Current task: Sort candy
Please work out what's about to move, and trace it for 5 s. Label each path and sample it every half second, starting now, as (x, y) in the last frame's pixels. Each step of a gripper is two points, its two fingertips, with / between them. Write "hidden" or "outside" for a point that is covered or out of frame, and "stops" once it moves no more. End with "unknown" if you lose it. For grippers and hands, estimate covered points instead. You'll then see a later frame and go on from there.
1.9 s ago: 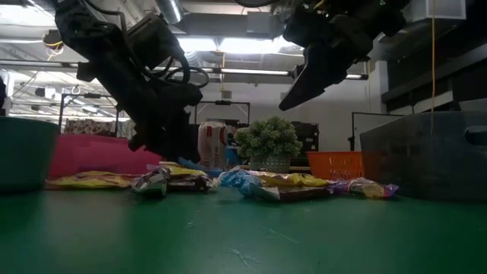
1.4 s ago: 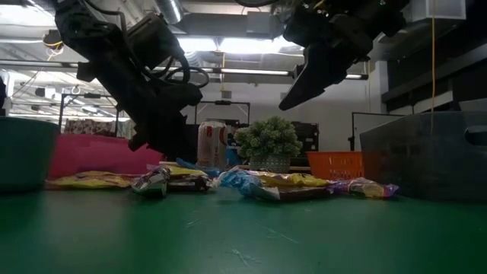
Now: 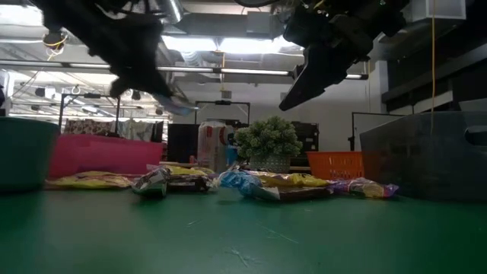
light blue candy packet: (174, 103) (126, 105) (109, 115) (109, 115) (109, 115) hidden hidden hidden hidden hidden hidden
robot's left gripper: (169, 95)/(169, 95) (119, 96)/(119, 96) (104, 104)/(104, 104) (104, 104)/(104, 104) (104, 104)/(104, 104) (102, 105)/(106, 103) (128, 86)/(133, 76) (167, 55)/(166, 39) (184, 65)/(175, 50) (181, 132)/(172, 128) (172, 168)/(165, 173)

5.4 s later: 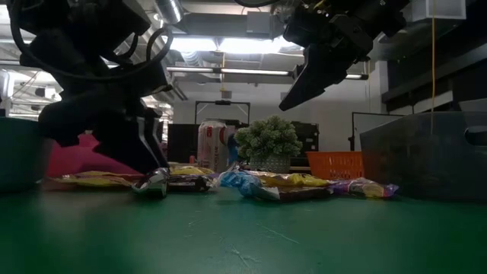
yellow candy packet: (180, 170) (182, 161) (173, 124) (125, 85) (48, 103) (2, 113) hidden hidden hidden hidden hidden
robot's left gripper: (166, 174)/(161, 178) (166, 172)/(166, 172) (179, 112)/(179, 112) (77, 55)/(77, 55) outside outside (1, 112)/outside (22, 108)/(11, 89) (47, 103)/(41, 87) (58, 101)/(53, 86) (60, 102)/(54, 87)
robot's right gripper: (285, 104)/(281, 109) (285, 104)/(281, 109) (285, 104)/(281, 109) (286, 104)/(282, 109) (286, 104)/(282, 109) (286, 104)/(282, 109) (286, 104)/(282, 109) (265, 81)/(263, 88) (230, 73)/(231, 82) (224, 137)/(226, 141) (232, 174)/(234, 174)

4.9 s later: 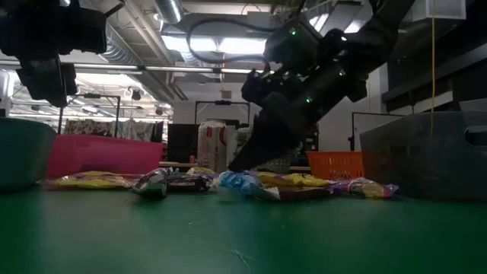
blue lollipop: (237, 176) (237, 176) (237, 176) (237, 174) (233, 165) (244, 105) (314, 113) (339, 126) hidden hidden hidden
robot's left gripper: (60, 102)/(54, 87) (60, 102)/(54, 87) (60, 102)/(54, 87) (60, 102)/(54, 87) (64, 100)/(58, 85) (98, 85)/(95, 69) (130, 78)/(131, 65) (149, 70)/(151, 60) (160, 83)/(159, 75) (157, 118)/(155, 111) (146, 147)/(144, 145)
robot's right gripper: (231, 171)/(233, 172) (234, 177)/(237, 176) (241, 184)/(244, 182) (242, 184)/(243, 183) (240, 169)/(241, 170) (252, 107)/(251, 110) (317, 115)/(317, 113) (347, 129)/(346, 126) (347, 131)/(345, 123) (343, 133)/(342, 126) (344, 133)/(342, 126)

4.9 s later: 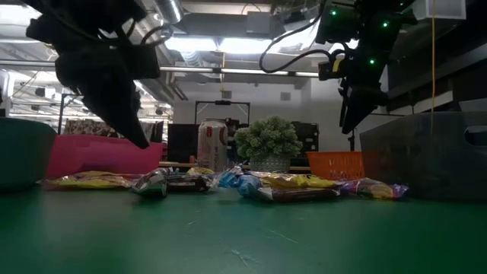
yellow candy packet with clear edges: (99, 177) (102, 176) (106, 174) (109, 172) (117, 159) (102, 120) hidden hidden (5, 116) hidden hidden
robot's left gripper: (146, 146)/(144, 144) (140, 167)/(135, 168) (134, 184)/(130, 186) (131, 186)/(131, 186) (136, 163)/(136, 163) (120, 124)/(120, 124) (17, 92)/(17, 92) outside outside (13, 128)/outside (42, 108)/(26, 86)

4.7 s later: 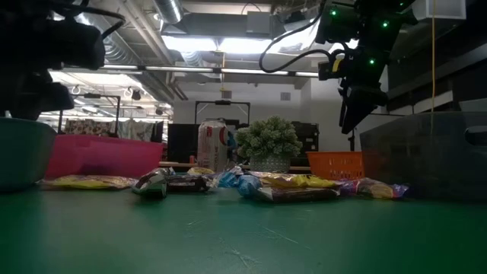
robot's left gripper: (21, 125)/(3, 106) (82, 84)/(70, 62) (154, 68)/(151, 54) (161, 69)/(159, 57) stops
robot's right gripper: (343, 133)/(341, 126) (343, 133)/(341, 126) (314, 98)/(311, 102) (292, 73)/(288, 85) (280, 126)/(285, 131) (260, 167)/(269, 166) (264, 177)/(272, 173) (265, 188)/(272, 183) (268, 192)/(272, 189) (272, 184)/(275, 182) (283, 135)/(284, 138)

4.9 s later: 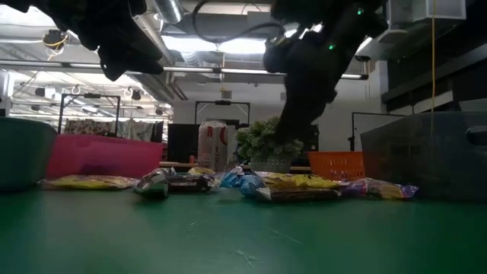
small dark candy: (279, 140) (363, 113) hidden hidden hidden hidden hidden hidden hidden hidden hidden
robot's left gripper: (161, 69)/(159, 57) (161, 69)/(159, 57) (166, 65)/(165, 53) (199, 56)/(199, 46) (206, 121)/(206, 117) (184, 164)/(183, 165) (183, 165)/(182, 166) (190, 160)/(189, 160) (206, 141)/(204, 140) (194, 150)/(192, 151) (193, 154)/(192, 155)
robot's right gripper: (277, 140)/(279, 143) (368, 107)/(363, 113) (434, 111)/(426, 116) (435, 113)/(427, 116) (431, 115)/(414, 119) stops

